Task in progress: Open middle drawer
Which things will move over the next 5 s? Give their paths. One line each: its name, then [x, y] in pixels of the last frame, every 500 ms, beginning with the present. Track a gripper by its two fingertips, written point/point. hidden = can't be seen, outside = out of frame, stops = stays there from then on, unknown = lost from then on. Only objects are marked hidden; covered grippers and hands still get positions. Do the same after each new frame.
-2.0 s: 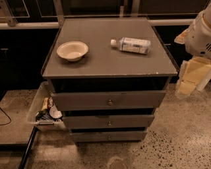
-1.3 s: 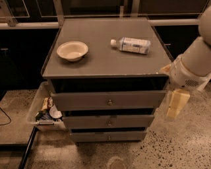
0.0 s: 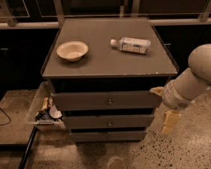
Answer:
robot gripper: [150, 90]/[165, 135] [145, 104]/[156, 148] [141, 109]/[150, 151] [138, 112]/[147, 151] [137, 113]/[144, 150] [136, 113]/[140, 147] [134, 113]/[138, 145] [133, 112]/[136, 143] [131, 110]/[134, 141] [130, 109]/[133, 139] [129, 109]/[133, 138]

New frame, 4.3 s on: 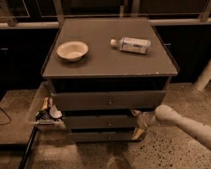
gray drawer with brass knob: [108, 117] [108, 117] [108, 117] [108, 118] [108, 119] [108, 120] [108, 120] [108, 121] [108, 122] stops
robot gripper: [130, 109]/[134, 139] [129, 109]/[133, 138] [129, 109]/[132, 137] [126, 112]/[129, 132] [126, 115]/[127, 126] [126, 116]/[127, 127] [126, 116]/[129, 131] [127, 114]/[131, 135] [128, 119]/[129, 130] [128, 120]/[129, 131] [128, 121]/[129, 132]

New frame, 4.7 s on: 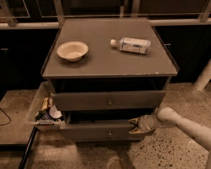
gray drawer with brass knob: [108, 123] [108, 123] [108, 125] [108, 128] [107, 130] [107, 132] [107, 132] [107, 132] [107, 133] stops
robot gripper: [128, 121]/[129, 132] [128, 121]/[129, 132] [130, 124]/[131, 135] [132, 129]/[133, 141] [134, 133]/[135, 144] [134, 135]/[136, 147] [134, 136]/[136, 147] [134, 137]/[136, 148] [133, 138]/[135, 150] [133, 140]/[135, 152] [133, 140]/[134, 152]

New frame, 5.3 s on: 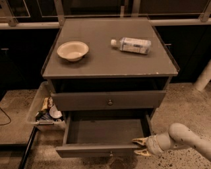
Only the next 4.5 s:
robot gripper: [132, 140]/[134, 152] [132, 141]/[134, 152] [132, 140]/[134, 153] [132, 140]/[142, 165] [132, 140]/[141, 164] [133, 142]/[137, 159] [133, 145]/[136, 157] [134, 138]/[152, 168] [136, 134]/[154, 168] [138, 130]/[157, 168]

